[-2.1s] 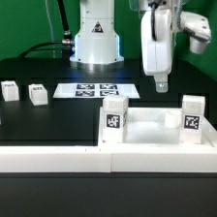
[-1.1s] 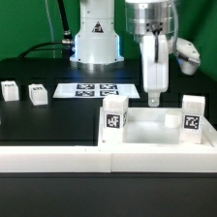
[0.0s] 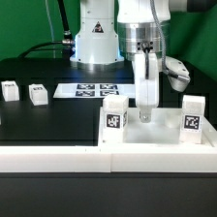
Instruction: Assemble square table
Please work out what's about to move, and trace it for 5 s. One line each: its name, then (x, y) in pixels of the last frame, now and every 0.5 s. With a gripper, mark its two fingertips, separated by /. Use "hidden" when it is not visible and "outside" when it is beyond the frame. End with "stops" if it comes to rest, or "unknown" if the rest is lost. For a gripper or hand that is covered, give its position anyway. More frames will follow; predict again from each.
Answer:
white square tabletop: (153, 132) (153, 132) (154, 132) (154, 132) (138, 125) (123, 119) (114, 115) (108, 112) (108, 108) (101, 109) (101, 112)
white table leg: (115, 119) (116, 120) (116, 120) (116, 119) (110, 116) (117, 112) (133, 108) (142, 101) (149, 93) (144, 88) (137, 87)
white table leg: (192, 120) (193, 120) (193, 120) (193, 120) (181, 113) (169, 102) (160, 93) (142, 86) (121, 82) (99, 80) (85, 83)
gripper: (144, 106)/(146, 119) (141, 110)/(143, 121) (142, 114)/(142, 116) (142, 114)/(143, 116) (127, 109)/(127, 110) (101, 102)/(103, 103) (72, 103)/(75, 103) (69, 103)/(72, 104) (67, 106)/(70, 106) (89, 117)/(90, 116) (90, 117)/(91, 116)

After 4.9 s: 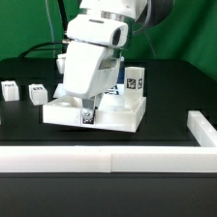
white square tabletop: (96, 111) (121, 117) (126, 119) (155, 128) (154, 131) stops
white table leg: (134, 86) (152, 91) (154, 91) (176, 96) (176, 99) stops
white table leg: (83, 81) (93, 88) (95, 90) (113, 95) (114, 98) stops
gripper: (88, 117)/(89, 116) (122, 123)/(122, 122) (122, 125)/(122, 124) (161, 135)/(160, 134) (161, 137)/(156, 133) (162, 139)/(153, 132) (160, 139)/(152, 132) (118, 77)/(119, 78) (103, 80)/(122, 83) (45, 62)/(79, 65) (43, 66)/(79, 68)

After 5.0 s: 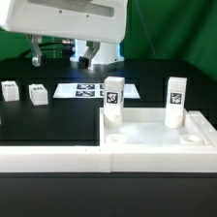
white table leg: (38, 94) (38, 94) (38, 94) (38, 94) (38, 94) (38, 94) (38, 94) (38, 94) (38, 94) (48, 63) (47, 62)
gripper: (43, 66)/(79, 68) (35, 79)/(68, 76) (35, 80)/(68, 76) (29, 80)/(59, 77) (29, 82)/(59, 79) (23, 89)/(52, 86) (23, 95)/(52, 92) (31, 94)/(44, 93) (31, 94)/(44, 93) (40, 59)/(55, 58) (39, 61)/(54, 60)

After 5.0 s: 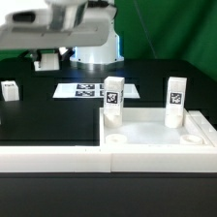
white table leg: (47, 62) (75, 40) (80, 49) (151, 42) (168, 39) (166, 73) (175, 73) (202, 84) (204, 85) (198, 88) (197, 99)
gripper: (39, 61)/(54, 60) (68, 32)/(86, 34) (65, 33)/(85, 36) (145, 37)/(166, 38) (155, 21)/(178, 22) (157, 58)/(178, 57) (163, 57)/(184, 56) (188, 71)/(208, 69) (192, 71)/(212, 69) (186, 73)/(206, 72) (184, 88)/(203, 87)

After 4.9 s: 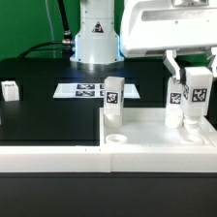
white table leg: (197, 97) (197, 107) (197, 117) (195, 118) (195, 118) (195, 118) (195, 118) (195, 118) (195, 118) (195, 119) (197, 120)
gripper: (185, 84)/(205, 83) (185, 94)/(205, 93) (186, 101)/(205, 100) (186, 105)/(206, 104) (175, 105)/(215, 103) (174, 105)/(215, 103) (171, 98)/(214, 95) (177, 99)/outside (179, 108)/outside (188, 106)/(210, 107) (190, 105)/(207, 110)

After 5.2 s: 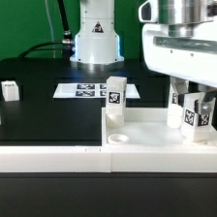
gripper: (186, 106)/(198, 111) (184, 105)/(200, 112) (176, 105)/outside (176, 107)/outside (188, 107)/(209, 109) (190, 107)/(208, 111) (197, 105)/(203, 111) (191, 103)/(209, 113) (180, 106)/outside (177, 112)/outside (188, 112)/(209, 114)

